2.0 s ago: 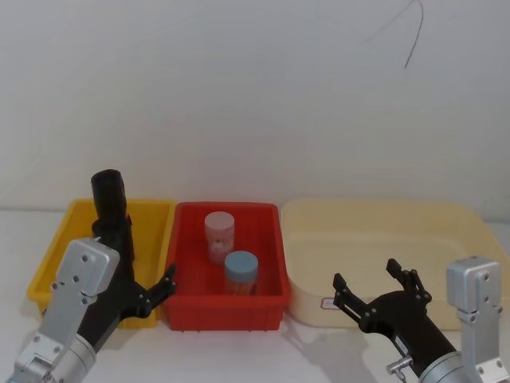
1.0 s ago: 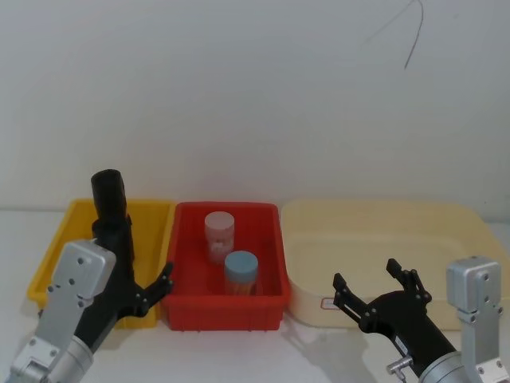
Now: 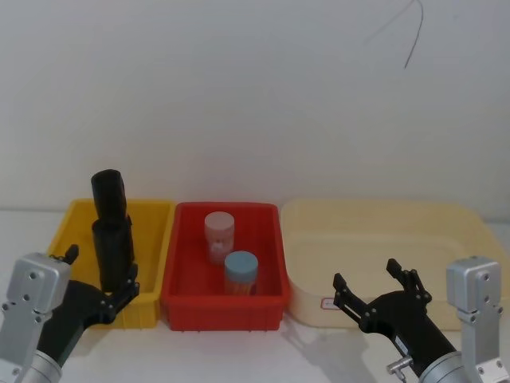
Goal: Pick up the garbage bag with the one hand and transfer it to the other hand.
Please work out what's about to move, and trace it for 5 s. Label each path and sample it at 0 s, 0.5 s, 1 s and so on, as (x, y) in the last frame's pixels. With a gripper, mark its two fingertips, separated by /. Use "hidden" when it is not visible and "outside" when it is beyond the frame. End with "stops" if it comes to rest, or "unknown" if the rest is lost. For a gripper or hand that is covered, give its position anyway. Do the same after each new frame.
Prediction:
black garbage bag roll: (115, 263) (115, 263) (115, 263) (115, 263) (116, 261) (121, 240) (134, 184) (182, 169) (236, 192) (261, 213) (264, 218)
robot's left gripper: (78, 246)/(135, 267) (74, 247)/(130, 262) (78, 244)/(132, 256) (86, 237)/(138, 249) (107, 231)/(141, 240) (115, 208)/(140, 214) (125, 146)/(151, 153) (176, 118)/(202, 128) (245, 155)/(270, 168) (265, 175)/(289, 188) (265, 178)/(288, 189)

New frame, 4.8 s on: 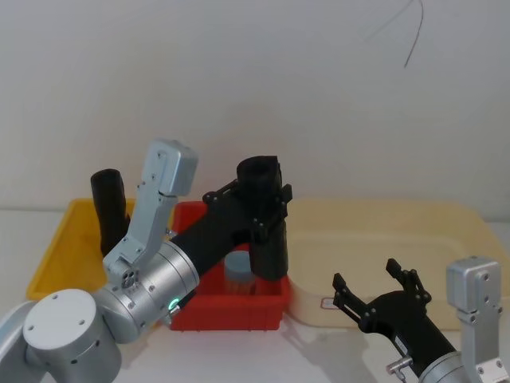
black garbage bag roll: (264, 218) (264, 219) (264, 219) (264, 219) (264, 219) (263, 219) (262, 219) (266, 216) (313, 207) (370, 197) (416, 194)
robot's left gripper: (265, 177)/(288, 189) (265, 178)/(288, 189) (264, 178)/(288, 190) (264, 179)/(288, 190) (264, 179)/(288, 190) (264, 179)/(288, 190) (264, 179)/(288, 190) (261, 177)/(292, 191) (252, 173)/(300, 196) stops
robot's right gripper: (335, 282)/(385, 266) (312, 275)/(362, 254) (272, 266)/(319, 240) (252, 270)/(297, 242) (238, 270)/(282, 241) (232, 261)/(272, 235) (239, 252)/(260, 238) (244, 248)/(266, 234) (268, 236)/(290, 224) (332, 220)/(354, 210) (403, 208)/(434, 199)

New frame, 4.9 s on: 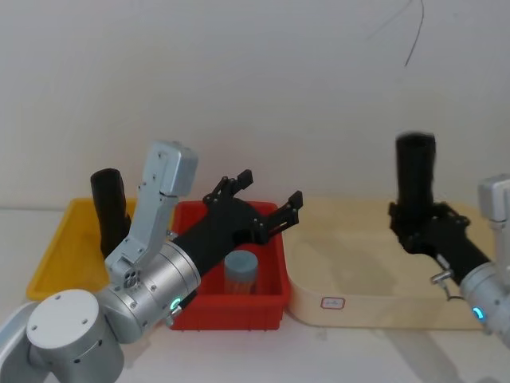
black garbage bag roll: (415, 189) (419, 213) (423, 236) (427, 260) stops
robot's left gripper: (252, 173)/(300, 196) (235, 166)/(285, 186) (175, 142)/(227, 156) (144, 140)/(197, 152) (140, 144)/(192, 156) stops
robot's right gripper: (392, 209)/(417, 201) (409, 206)/(456, 193) (364, 193)/(411, 174) (302, 199)/(346, 175) (252, 236)/(292, 207) (220, 258)/(257, 227) (216, 258)/(251, 228) (223, 260)/(255, 230) (226, 267)/(257, 235) (222, 268)/(253, 237) (221, 273)/(251, 242)

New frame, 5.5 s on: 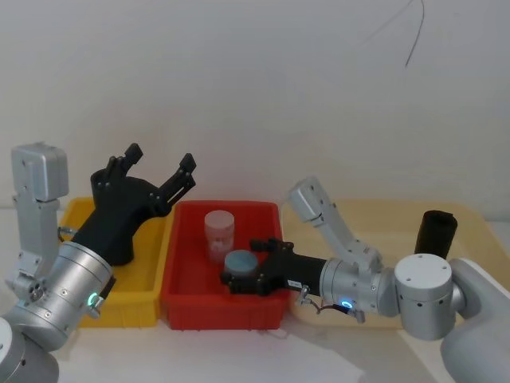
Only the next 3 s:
toothpick jar with blue lid: (241, 276) (234, 279) (256, 243) (278, 206) (304, 180) (343, 206) (367, 272)
robot's right gripper: (220, 279)/(248, 248) (222, 278)/(240, 256) (222, 269)/(241, 248) (238, 215)/(259, 195) (300, 161)/(325, 144) (326, 187)/(352, 170) (310, 219)/(347, 192)

